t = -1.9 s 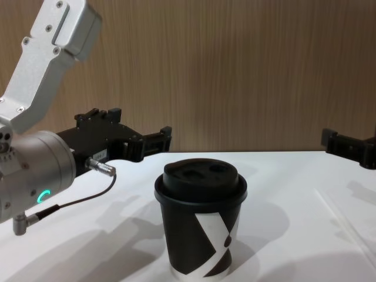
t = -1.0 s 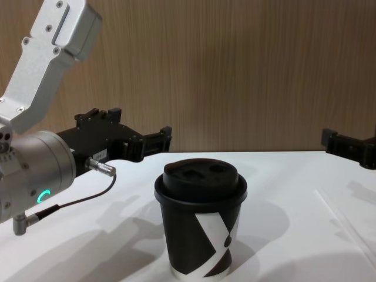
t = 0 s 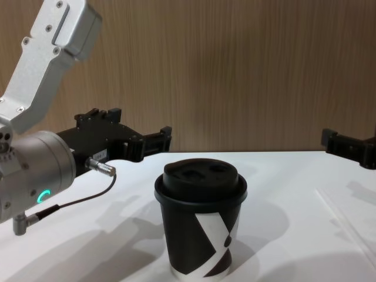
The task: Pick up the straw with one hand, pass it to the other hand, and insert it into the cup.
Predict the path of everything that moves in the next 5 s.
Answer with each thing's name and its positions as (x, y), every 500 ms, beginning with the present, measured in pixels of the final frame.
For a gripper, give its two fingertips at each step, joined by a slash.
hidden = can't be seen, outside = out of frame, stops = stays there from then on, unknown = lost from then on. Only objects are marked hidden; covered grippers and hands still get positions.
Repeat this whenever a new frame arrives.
white straw: (347, 228) (347, 228) (347, 228) (347, 228) (347, 228) (347, 228) (347, 228) (347, 228) (344, 228) (342, 226) (336, 191)
right gripper: (326, 139)/(375, 132) (335, 139)/(375, 132) (336, 151)/(375, 144) (332, 170)/(375, 164) (328, 189)/(375, 183) (328, 208)/(375, 202) (333, 225)/(375, 219) (344, 233)/(375, 229) (355, 237)/(369, 235) (358, 236)/(366, 235) (352, 200)/(359, 199)

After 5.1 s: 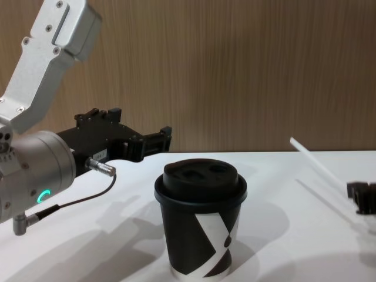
white straw: (335, 182) (317, 123) (302, 77) (294, 48) (285, 20) (264, 11) (243, 15) stops
left gripper: (116, 116)/(167, 138) (116, 116)/(167, 138) (116, 116)/(167, 138) (116, 116)/(167, 138) (116, 116)/(167, 138) (116, 116)/(167, 138) (116, 116)/(167, 138) (115, 112)/(165, 133) (105, 81)/(156, 90) (96, 37)/(145, 33) outside
right gripper: (351, 191)/(358, 190) (330, 133)/(336, 132) (317, 98)/(324, 97) outside outside outside outside outside outside outside outside

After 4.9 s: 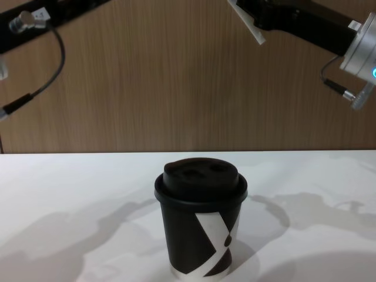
white straw: (242, 15) (242, 15) (242, 15) (242, 15) (242, 15) (242, 15) (242, 15) (242, 15) (243, 14) (245, 12) (233, 16)

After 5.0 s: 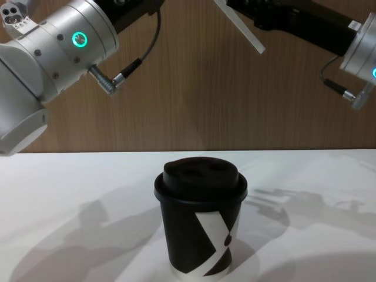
white straw: (233, 16) (220, 21) (183, 26) (166, 28) (175, 33) (182, 42) (189, 54) (197, 67) (205, 80) (206, 78) (208, 71)
black lidded paper cup: (201, 216) (201, 216) (201, 216) (201, 216) (201, 216) (201, 216) (204, 216) (210, 215) (215, 214) (221, 213) (224, 212)
left gripper: outside outside outside outside outside (184, 0)/(192, 0) (190, 8)/(197, 8) (198, 23)/(205, 22) (207, 37)/(214, 36) (209, 35)/(216, 34) (211, 27)/(218, 25)

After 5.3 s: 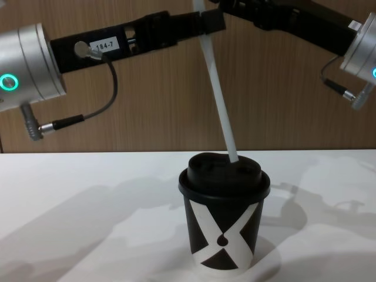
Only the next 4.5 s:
white straw: (212, 68) (223, 72) (225, 70) (230, 76) (234, 87) (232, 89) (231, 90) (236, 103) (265, 145) (271, 147)
left gripper: (214, 21)/(221, 19) (225, 22)/(232, 21) (227, 23)/(234, 21) (231, 28)/(239, 26) (236, 37)/(243, 35) (235, 38)/(242, 36) (235, 39)/(242, 38) (241, 52)/(249, 51) (216, 54)/(245, 50) (173, 43)/(214, 32)

